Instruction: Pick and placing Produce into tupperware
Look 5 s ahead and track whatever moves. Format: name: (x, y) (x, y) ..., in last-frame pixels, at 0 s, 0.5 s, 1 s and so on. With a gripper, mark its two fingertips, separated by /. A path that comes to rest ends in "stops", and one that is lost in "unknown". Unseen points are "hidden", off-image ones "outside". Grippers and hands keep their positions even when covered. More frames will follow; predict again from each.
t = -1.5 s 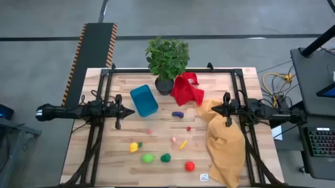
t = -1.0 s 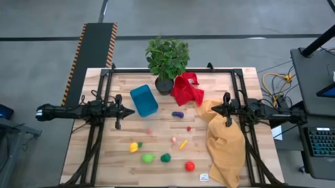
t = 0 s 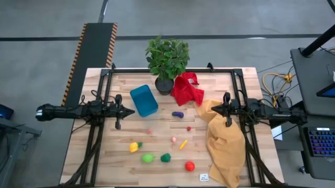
robot's left gripper: (135, 113)/(135, 113) (135, 113)/(135, 113) (135, 113)/(135, 113) (135, 113)/(135, 113) (135, 113)/(135, 113) (135, 113)/(135, 113) (132, 106)/(132, 106) (133, 96)/(134, 102) (137, 95)/(139, 102) stops
robot's right gripper: (211, 108)/(211, 108) (211, 108)/(211, 108) (211, 108)/(211, 108) (211, 108)/(211, 108) (211, 108)/(211, 108) (211, 108)/(211, 108) (216, 103)/(216, 102) (216, 103)/(216, 95) (193, 106)/(194, 99) (181, 111)/(182, 105) (180, 115)/(181, 107)

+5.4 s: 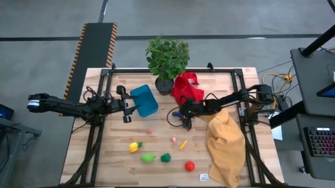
purple toy eggplant: (178, 114) (178, 114) (176, 115) (167, 111) (157, 108) (150, 105) stops
robot's right gripper: (179, 119)/(181, 112) (178, 119)/(180, 113) (177, 117)/(177, 114) (168, 113)/(168, 110) (155, 110)/(156, 106) (151, 106)/(151, 103) (152, 106)/(153, 102) (152, 106)/(153, 101) (165, 105)/(166, 100) (187, 117)/(188, 112) (190, 130)/(190, 124)

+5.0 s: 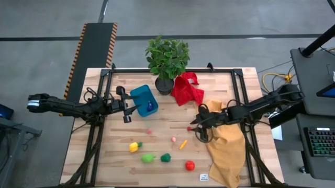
small red strawberry: (189, 128) (189, 128) (189, 128) (188, 126) (187, 124) (181, 118) (167, 111) (156, 107) stops
robot's right gripper: (190, 130)/(190, 124) (188, 132)/(189, 123) (187, 132)/(188, 124) (188, 130)/(188, 126) (187, 128)/(187, 125) (180, 121)/(180, 118) (165, 113)/(165, 110) (153, 108)/(154, 105) (152, 105)/(153, 102) (152, 105)/(153, 100) (158, 107)/(159, 102)

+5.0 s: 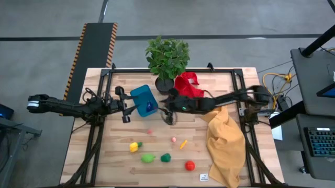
thin yellow toy corn: (183, 145) (183, 145) (183, 145) (183, 145) (183, 144) (181, 143) (182, 143) (175, 131) (165, 116) (154, 108) (149, 105)
robot's right gripper: (158, 107)/(159, 102) (187, 127)/(186, 122) (189, 139)/(187, 131) (186, 143)/(184, 136) (185, 146)/(183, 139) (185, 143)/(184, 141) (185, 143)/(185, 142) (179, 132)/(179, 131) (167, 115)/(167, 114) (155, 108)/(155, 107) (151, 105)/(152, 104)

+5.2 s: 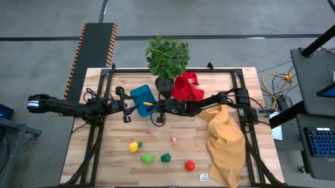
robot's right gripper: (152, 105)/(152, 104) (152, 104)/(153, 102) (153, 107)/(154, 102) (175, 115)/(176, 111) (185, 134)/(184, 130) (178, 144)/(178, 134) (173, 143)/(174, 134) (173, 142)/(174, 134) (173, 142)/(173, 134) (173, 140)/(173, 136) (170, 135)/(170, 133)

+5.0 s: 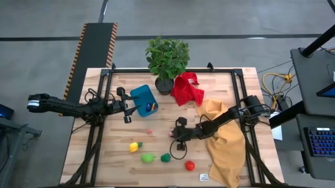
pale pink toy peach: (171, 134) (161, 119) (159, 105) (154, 105) (151, 105) stops
robot's right gripper: (170, 135)/(170, 133) (161, 120)/(161, 118) (158, 107)/(159, 105) (151, 108)/(152, 106) (151, 106)/(152, 103) (149, 110)/(151, 104) (151, 129)/(150, 122) (150, 133)/(150, 126) (149, 135)/(148, 128) (149, 134)/(149, 128) (149, 132)/(149, 131)

